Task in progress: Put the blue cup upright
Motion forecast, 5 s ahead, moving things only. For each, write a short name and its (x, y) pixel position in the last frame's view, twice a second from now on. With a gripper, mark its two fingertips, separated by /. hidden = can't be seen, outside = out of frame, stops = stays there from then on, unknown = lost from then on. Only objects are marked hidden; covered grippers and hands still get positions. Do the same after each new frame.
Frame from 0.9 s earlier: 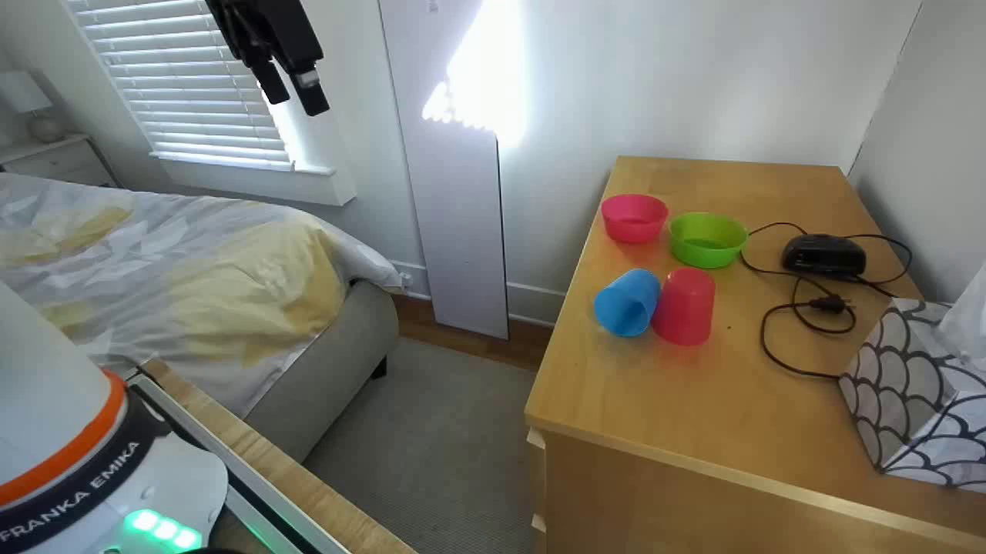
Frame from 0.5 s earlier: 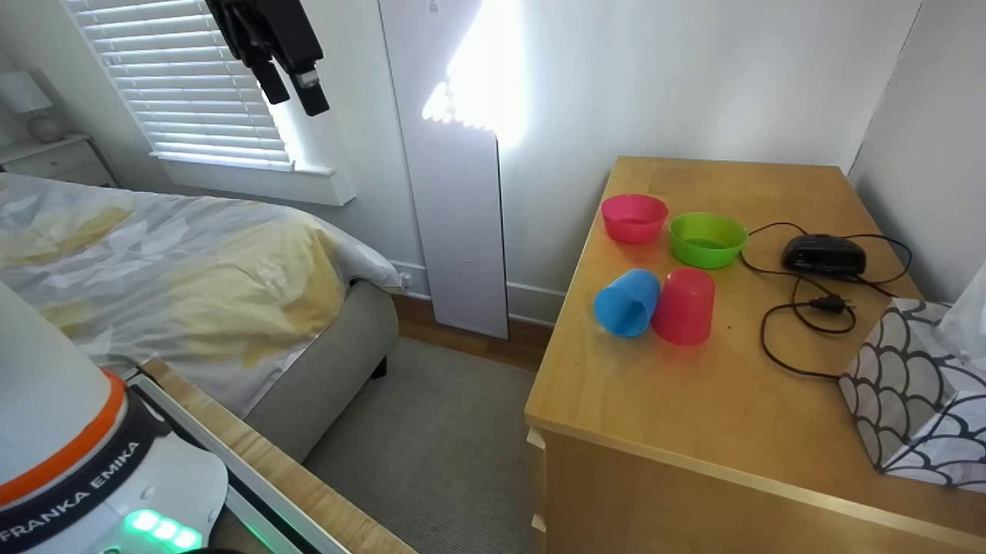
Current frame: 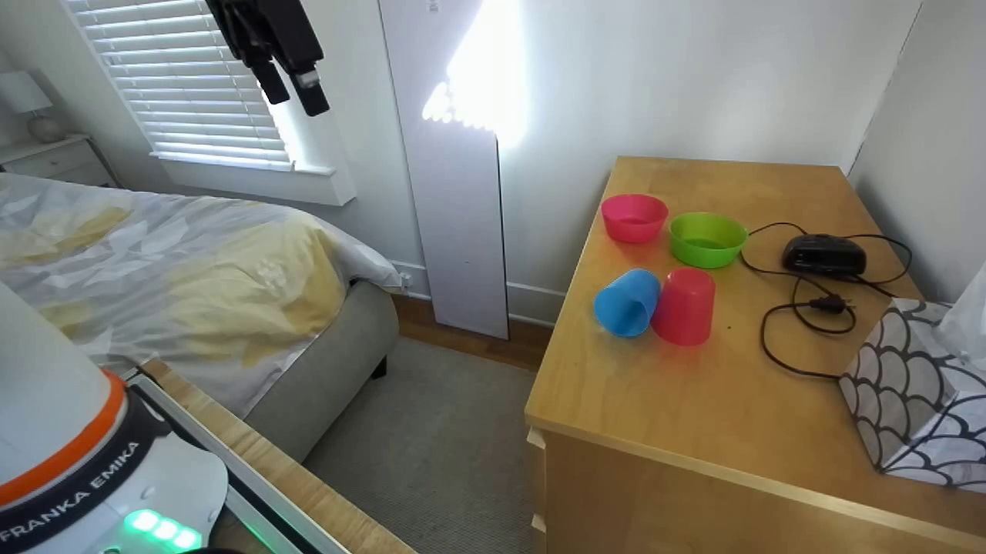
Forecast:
blue plastic cup: (627, 303) (627, 303) (627, 303) (627, 303) (627, 303) (627, 303) (630, 299) (635, 291) (623, 287) (594, 285) (565, 284)
red plastic cup: (684, 306) (684, 306) (684, 306) (684, 306) (684, 306) (684, 306) (693, 310) (709, 316) (716, 319) stops
gripper: (324, 114)/(288, 106) (398, 160)/(371, 127) (506, 222)/(488, 172) (537, 294)/(525, 244) (574, 306)/(560, 259) (598, 299)/(583, 254) (615, 321)/(603, 286) (626, 301)/(622, 291) (595, 274)/(593, 271) (547, 291)/(545, 288) (533, 273)/(530, 270)

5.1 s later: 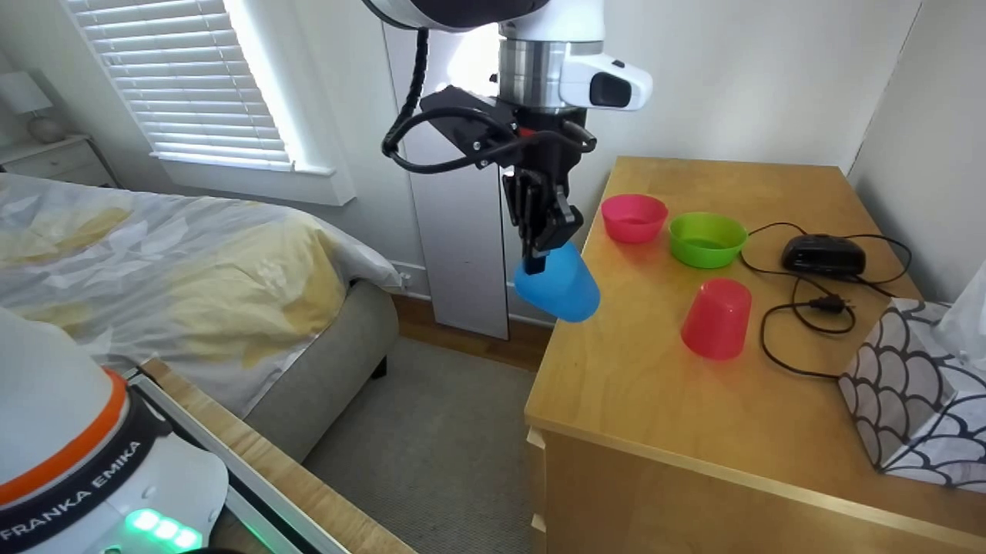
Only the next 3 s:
blue plastic cup: (558, 283) (578, 274) (588, 259) (598, 256) (613, 261) (622, 268) (627, 272)
gripper: (536, 272)/(533, 269) (545, 266)/(541, 263) (569, 250)/(566, 247) (581, 243)/(578, 240) (602, 252)/(599, 249) (621, 254)/(599, 235) (661, 218)/(607, 194)

